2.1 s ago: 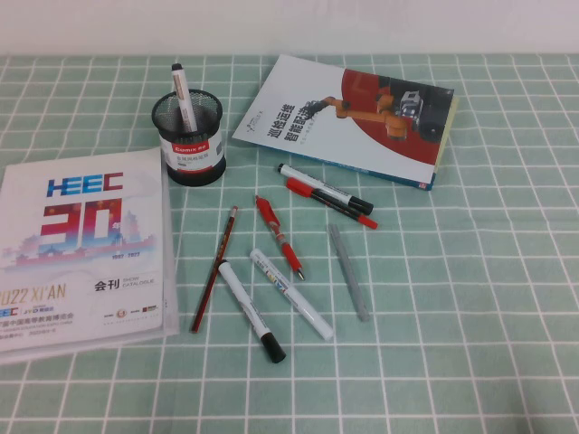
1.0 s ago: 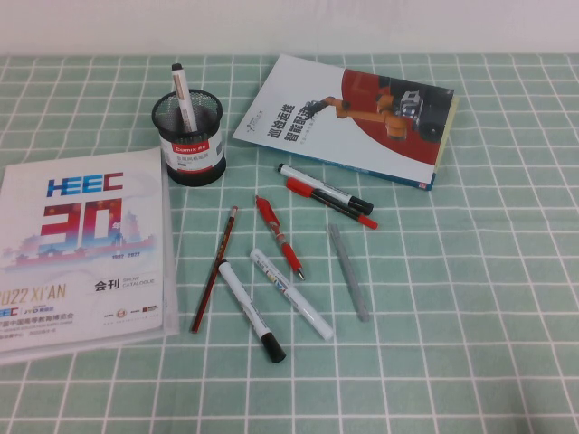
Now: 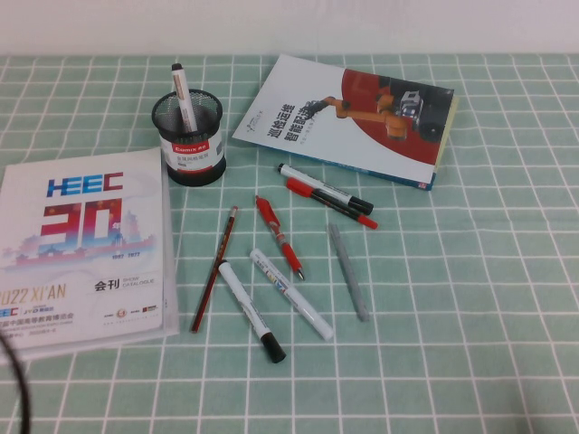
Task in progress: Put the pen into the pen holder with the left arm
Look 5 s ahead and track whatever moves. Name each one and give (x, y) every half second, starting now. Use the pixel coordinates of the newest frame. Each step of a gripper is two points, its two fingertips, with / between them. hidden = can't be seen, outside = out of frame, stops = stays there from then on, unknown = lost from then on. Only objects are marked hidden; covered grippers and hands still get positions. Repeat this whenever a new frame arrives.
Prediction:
red and black pencil: (214, 269) (214, 269) (214, 269) (214, 269) (214, 269) (214, 269) (209, 269) (210, 255) (211, 165) (230, 72) (222, 58)
robot's left gripper: outside (70, 245)/(70, 245) (194, 226)/(194, 226) (212, 241)/(212, 241) (220, 244)/(221, 245) (210, 252)/(229, 260) (209, 260)/(223, 266) (216, 259)/(218, 260) (214, 160)/(216, 161) (240, 35)/(242, 35) (228, 41)/(230, 41)

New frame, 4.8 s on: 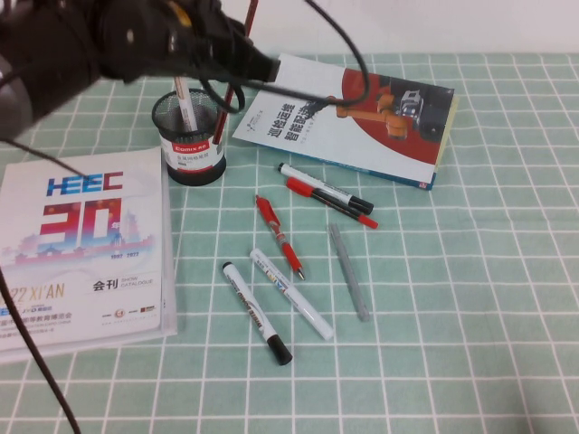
red and black pencil: (236, 67) (201, 45) (190, 58) (179, 71) (167, 83) (170, 87) (173, 91) stops
robot's left gripper: (242, 49)/(244, 50) (204, 9)/(206, 10) (166, 43)/(168, 43) (162, 51)/(164, 51) (167, 73)/(169, 73) (159, 75)/(177, 76) (139, 24)/(162, 27) outside (30, 239)/(30, 239) outside outside

